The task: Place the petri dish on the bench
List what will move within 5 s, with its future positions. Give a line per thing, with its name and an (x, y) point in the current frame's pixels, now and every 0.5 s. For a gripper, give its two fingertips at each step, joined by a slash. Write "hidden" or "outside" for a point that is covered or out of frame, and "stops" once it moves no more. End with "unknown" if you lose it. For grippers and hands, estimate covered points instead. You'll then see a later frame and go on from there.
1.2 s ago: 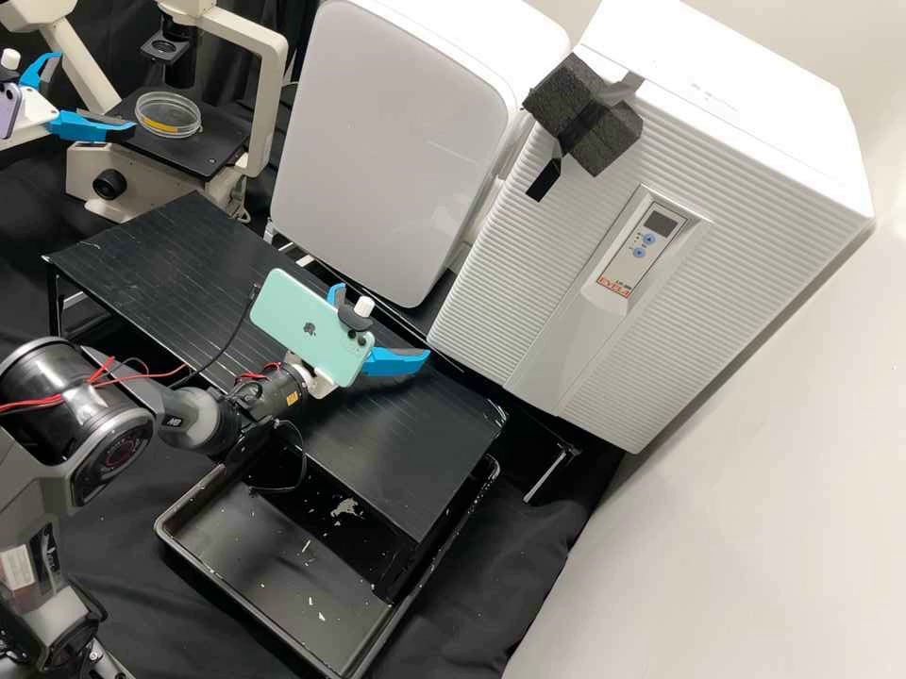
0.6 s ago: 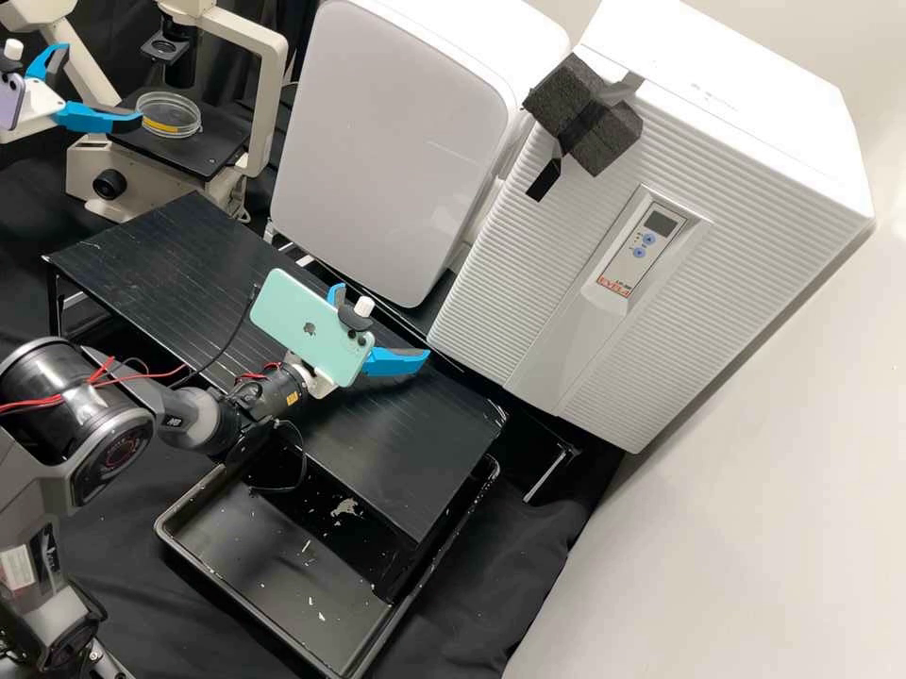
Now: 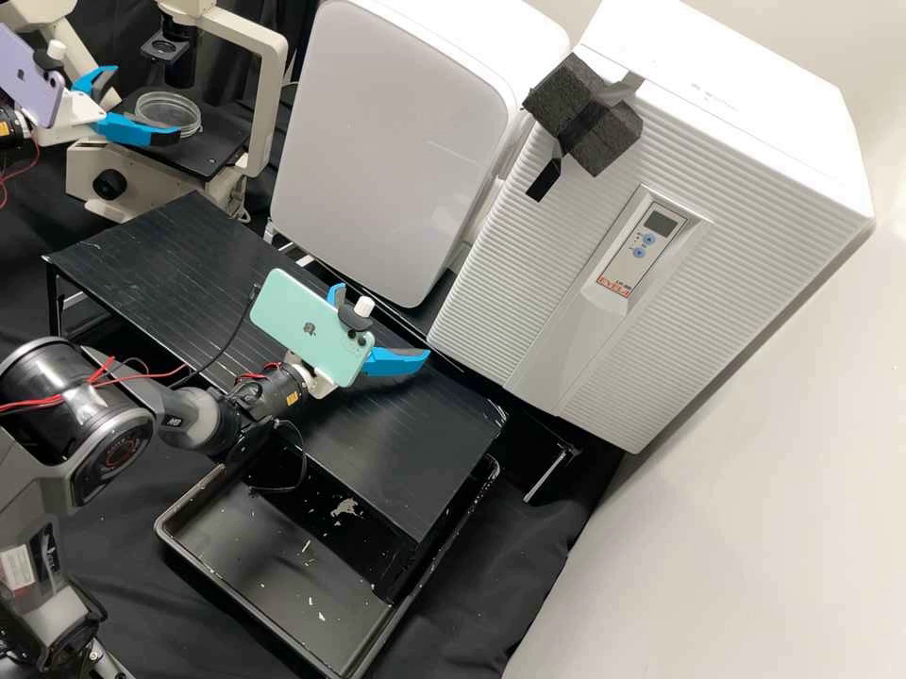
clear petri dish: (168, 115) (168, 115) (168, 115) (168, 114) (166, 108) (164, 103) (164, 103) (162, 109) (168, 116) (193, 161) (243, 253)
left gripper: (118, 66)/(181, 130) (122, 71)/(187, 132) (127, 76)/(192, 134) (131, 79)/(196, 134) (135, 80)/(190, 125) (139, 81)/(184, 116) (139, 81)/(183, 116) (139, 84)/(179, 121) (146, 89)/(182, 129) (178, 131)/(199, 177) (243, 217)/(233, 277)

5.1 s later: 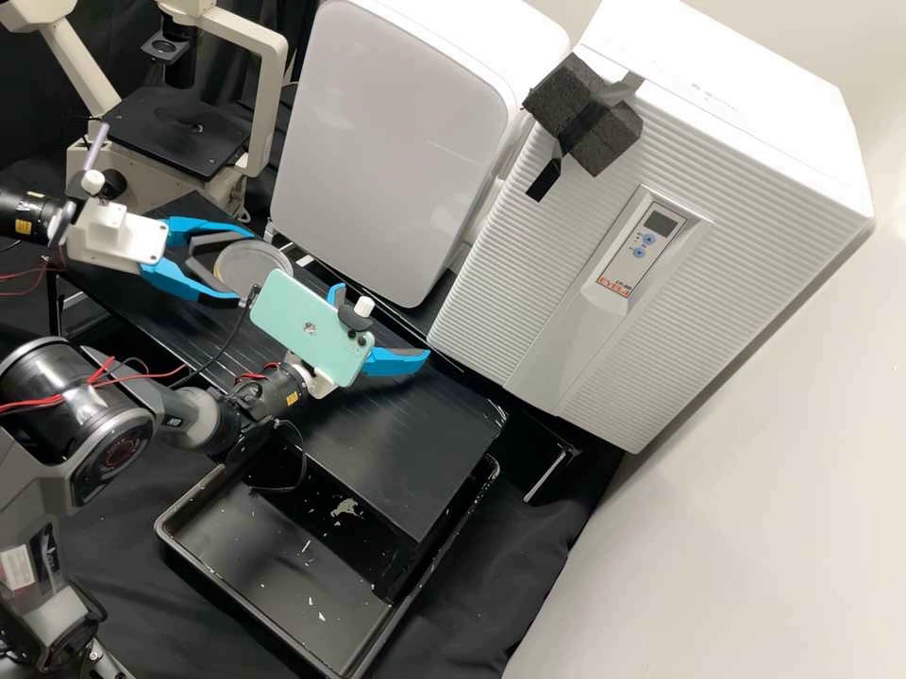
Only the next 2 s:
clear petri dish: (253, 272) (255, 290) (256, 308) stops
left gripper: (256, 235)/(239, 297) (259, 254)/(243, 312) (262, 273)/(248, 327) (246, 253)/(229, 324) (149, 120)/(180, 219)

